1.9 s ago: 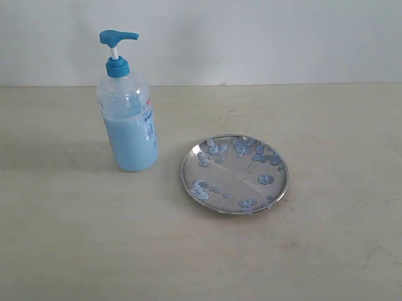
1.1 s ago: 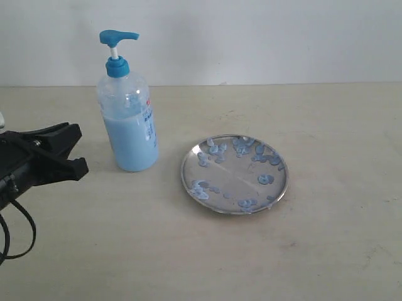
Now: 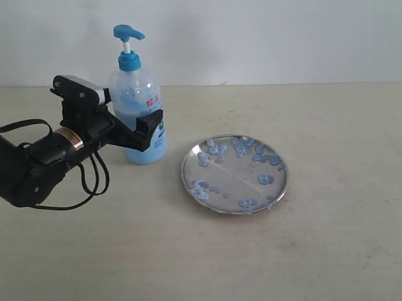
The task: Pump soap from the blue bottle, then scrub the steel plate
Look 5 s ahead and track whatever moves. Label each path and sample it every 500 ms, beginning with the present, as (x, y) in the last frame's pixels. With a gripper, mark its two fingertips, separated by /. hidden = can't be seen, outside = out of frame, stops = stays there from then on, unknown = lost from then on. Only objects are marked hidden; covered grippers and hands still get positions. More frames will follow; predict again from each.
blue soap pump bottle: (138, 103) (141, 101) (142, 96) (145, 95) (144, 95) (147, 97) (160, 100) stops
robot's left gripper: (117, 92)/(161, 113) (131, 88)/(172, 113) (123, 84)/(160, 101) (138, 83)/(171, 107) (138, 86)/(171, 110) (140, 92)/(172, 116) (153, 97)/(184, 123) stops
robot's right gripper: outside outside outside outside outside outside (398, 143)/(399, 143) outside (171, 10)/(172, 10) (174, 30)/(175, 29) (168, 38)/(169, 38)

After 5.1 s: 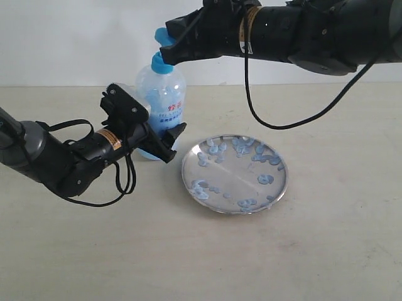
blue soap pump bottle: (160, 101) (154, 101) (148, 102) (144, 103) stops
robot's left gripper: (153, 100)/(184, 126) (154, 100)/(184, 126) (147, 100)/(180, 121) (137, 105)/(171, 116) (135, 103)/(176, 118) (111, 63)/(160, 87) outside outside outside outside outside
robot's right gripper: (169, 39)/(170, 39) (174, 43)/(175, 42) (192, 32)/(192, 31) outside (277, 6)/(278, 5) outside outside (270, 55)/(271, 55) (264, 132)/(265, 131) (224, 154)/(225, 153) (225, 166)/(225, 166)

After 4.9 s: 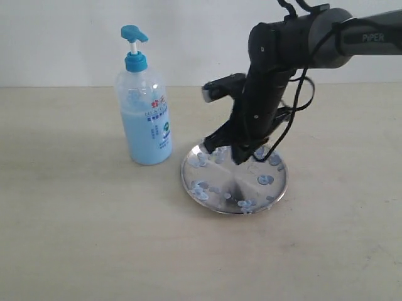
robot's right gripper: (241, 155)/(242, 155) (223, 157)/(224, 157) (246, 156)/(247, 156) (233, 142)/(233, 141) (244, 145)/(244, 144) outside outside outside outside outside outside

